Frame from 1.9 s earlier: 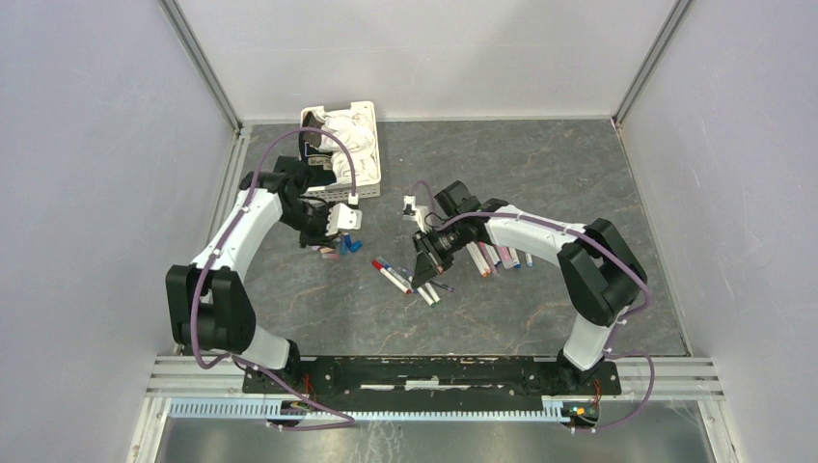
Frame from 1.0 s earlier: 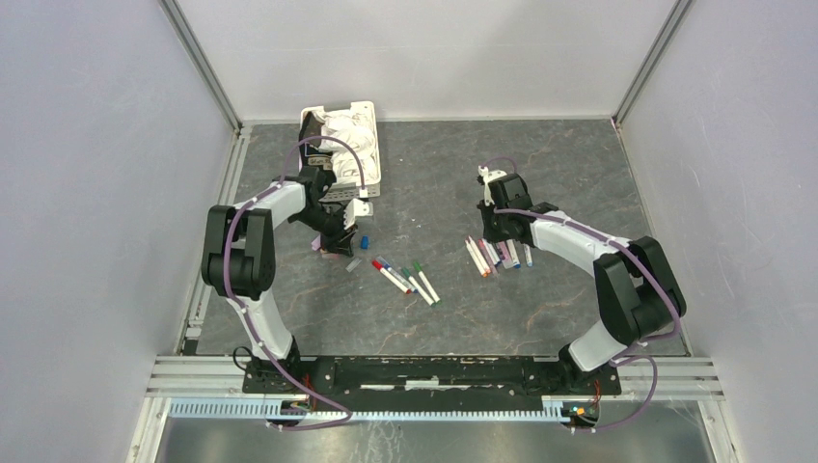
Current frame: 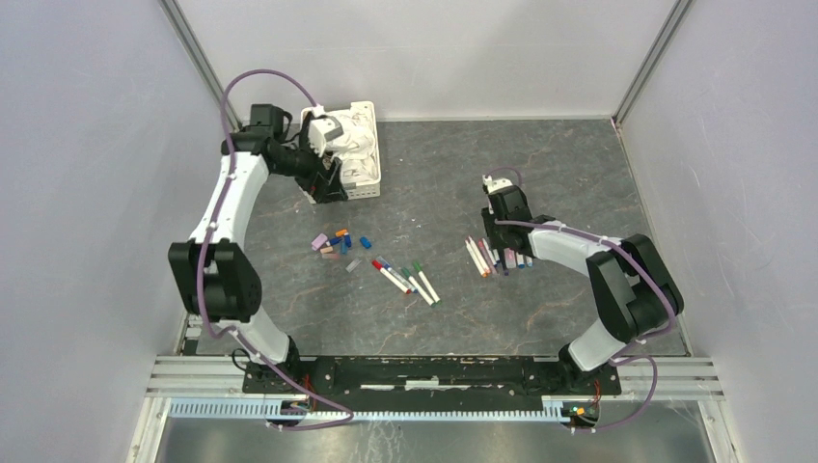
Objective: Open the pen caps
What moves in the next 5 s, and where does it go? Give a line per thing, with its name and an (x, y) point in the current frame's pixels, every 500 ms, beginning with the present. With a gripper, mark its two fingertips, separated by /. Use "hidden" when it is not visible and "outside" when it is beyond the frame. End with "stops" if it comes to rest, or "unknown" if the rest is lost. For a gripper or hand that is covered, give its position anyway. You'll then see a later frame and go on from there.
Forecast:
white marker with green tip: (428, 285) (428, 285) (428, 285) (428, 285) (428, 285) (428, 285) (426, 265) (397, 269) (393, 275) (393, 274) (401, 277)
green marker cap: (418, 267) (418, 267) (418, 267) hidden hidden hidden (406, 247) (373, 258) (367, 265) stops
robot's left gripper: (331, 177)/(348, 197) (289, 169)/(316, 178) (275, 176)/(305, 184) (288, 186)/(314, 196) (297, 189)/(321, 200) (305, 191)/(328, 204) (352, 223)/(360, 249) (372, 248)/(368, 275) (373, 265)/(371, 275) stops
robot's right gripper: (491, 239)/(500, 237) (462, 238)/(485, 228) (418, 260)/(444, 239) (415, 278)/(430, 263) (421, 280)/(429, 272) (425, 284)/(432, 278) (430, 266)/(430, 266) (391, 267)/(391, 267) (388, 273)/(388, 273) stops

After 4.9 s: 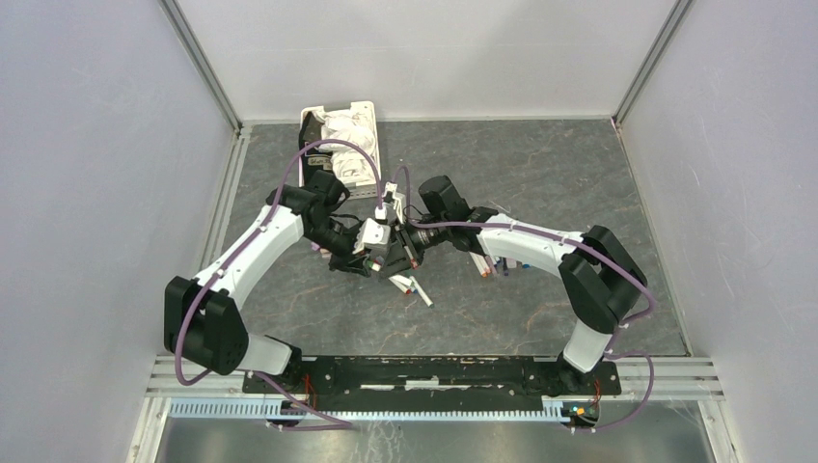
white marker with green tip: (392, 275) (438, 288) (482, 258) (496, 256) (499, 258) hidden (500, 258) (500, 258) hidden (500, 258) (500, 258)
green marker cap: (366, 263) hidden hidden hidden (355, 244) (355, 244) (355, 244) (355, 244) (355, 244) hidden hidden
white marker with teal tip: (421, 290) (421, 290) (421, 290) (421, 290) (421, 290) (421, 290) (421, 290) (422, 288) (426, 267) (405, 271) (398, 279)
teal green marker cap: hidden (406, 271) (406, 271) (406, 271) (406, 271) (406, 271) (406, 271) (407, 271) (410, 252) (385, 260) (375, 268)
robot's left gripper: (372, 271)/(371, 274) (340, 234)/(340, 238) (345, 243)/(346, 246) (348, 242)/(349, 245) (339, 214)/(352, 236) (307, 171)/(332, 196) (310, 175)/(335, 198) (319, 186)/(341, 207) (342, 214)/(358, 236) (361, 235)/(368, 263) (370, 254)/(369, 281)
robot's right gripper: (380, 276)/(380, 276) (422, 292)/(422, 292) (479, 248)/(479, 248) (493, 245)/(494, 245) (489, 240)/(502, 237) (432, 261)/(447, 251) (420, 291)/(430, 282) (428, 290)/(430, 288) (432, 275)/(432, 275) (412, 271)/(412, 271) (403, 282)/(403, 282)

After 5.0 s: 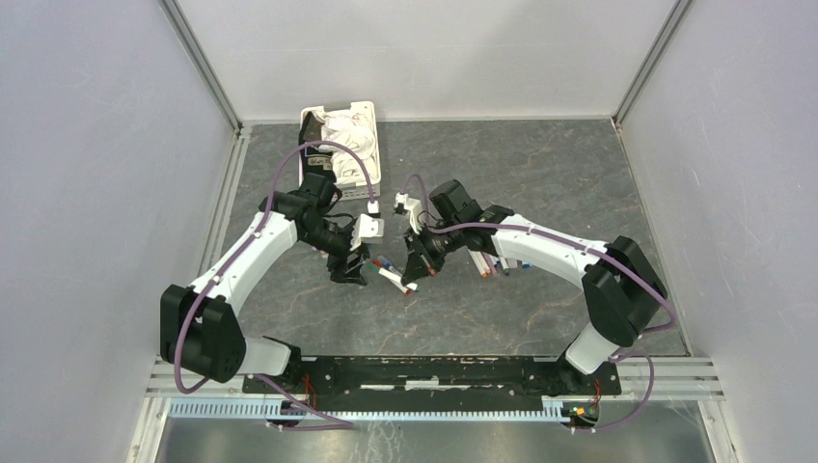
white marker with teal tip: (397, 279) (395, 283) (396, 279) (396, 279) (395, 283) (394, 284) (395, 283) (394, 280) (441, 279) (491, 252) (493, 255)
teal green marker cap: (374, 269) (369, 275) (372, 275) (372, 275) (371, 277) (368, 279) (369, 276) (368, 274) hidden hidden (359, 260)
robot's left gripper: (370, 258)/(368, 283) (371, 276)/(371, 276) (372, 275)/(372, 275) (371, 275)/(371, 275) (370, 277)/(370, 277) (374, 273)/(373, 282) (374, 273)/(372, 283) (374, 275)/(374, 278) (343, 250)/(343, 252) (355, 243)/(356, 248) (357, 233)/(360, 245)
robot's right gripper: (403, 280)/(403, 280) (400, 282)/(400, 281) (389, 281)/(393, 277) (386, 279)/(389, 276) (384, 285)/(384, 285) (383, 286)/(383, 286) (381, 279)/(381, 279) (385, 278)/(385, 278) (443, 278)/(443, 278) (489, 239)/(490, 239) (495, 248)/(503, 246)

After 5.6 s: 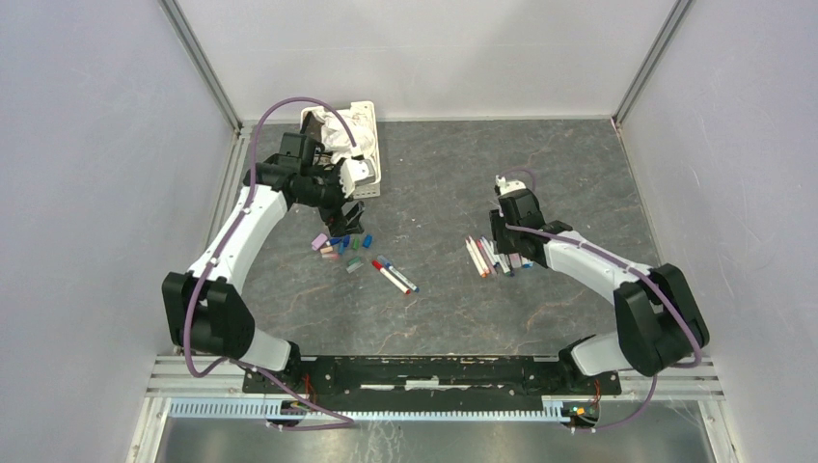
red marker cap: (376, 265) (376, 265) (376, 265) hidden hidden hidden (362, 255) (357, 270) stops
robot's left gripper: (353, 201)/(363, 229) (337, 192)/(351, 221) (324, 199)/(340, 223) (324, 201)/(340, 224) (324, 203)/(340, 226) (328, 216)/(340, 241) (347, 242)/(344, 273) (363, 263)/(356, 288) (361, 270)/(359, 277) stops
robot's right gripper: (495, 244)/(507, 242) (421, 258)/(433, 249) (397, 268)/(405, 261) (390, 279)/(396, 272) (392, 282)/(397, 276) (394, 280)/(394, 280) (386, 265)/(386, 265) (383, 283)/(383, 283) (383, 278)/(383, 278) (375, 279)/(378, 274) (372, 283)/(372, 283)

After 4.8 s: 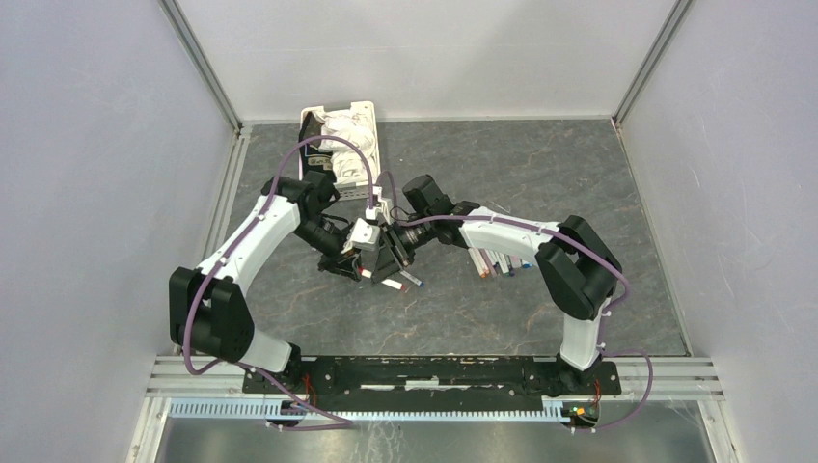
white marker with red tip: (385, 280) (412, 288) (458, 268) (487, 253) hidden hidden (489, 253) stops
robot's left gripper: (363, 276)/(362, 279) (354, 265)/(353, 268) (352, 245)/(353, 248) (355, 238)/(358, 249) (350, 197)/(360, 226) (319, 164)/(342, 192) (321, 171)/(343, 198) (337, 203)/(350, 234) (361, 244)/(359, 279) (375, 259)/(369, 284) (373, 271)/(371, 275)
robot's right gripper: (371, 282)/(374, 279) (386, 286)/(386, 286) (444, 258)/(445, 258) (486, 244)/(486, 244) (487, 243)/(498, 240) (421, 254)/(436, 243) (406, 276)/(415, 266) (409, 271)/(409, 271) (406, 273)/(406, 273) (397, 283)/(397, 283) (395, 279)/(395, 279)

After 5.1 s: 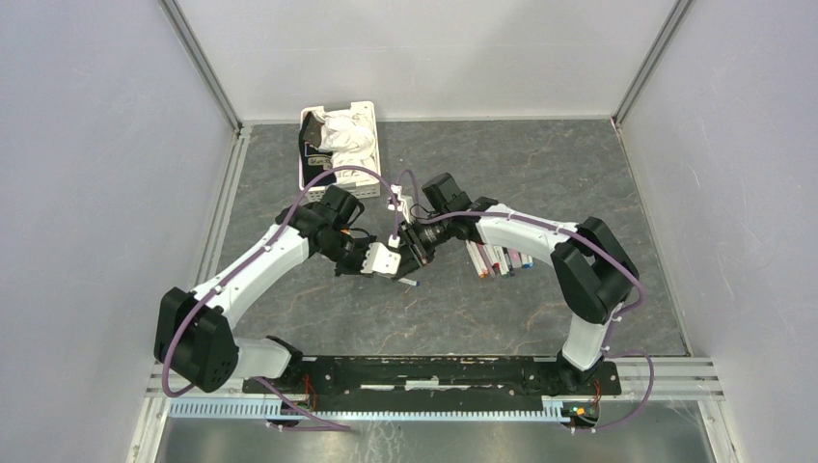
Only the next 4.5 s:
white marker with blue cap: (392, 278) (392, 279) (392, 280) (391, 280) (389, 280) (417, 286) (414, 285) (409, 284) (399, 283) (392, 280)
robot's left gripper: (374, 272)/(373, 275) (378, 265)/(372, 284) (383, 267)/(378, 283) (380, 275)/(379, 279) (375, 278)/(374, 282) (369, 264)/(368, 267) (360, 261)/(360, 261) (390, 272)/(381, 292) (385, 279)/(384, 282) (378, 277)/(378, 279)
robot's right gripper: (392, 278)/(394, 276) (386, 282)/(386, 282) (384, 282)/(384, 282) (379, 284)/(381, 283) (370, 293)/(370, 293) (372, 282)/(373, 282) (420, 314)/(421, 313) (389, 294)/(389, 294) (380, 294)/(380, 294) (373, 291)/(373, 291)

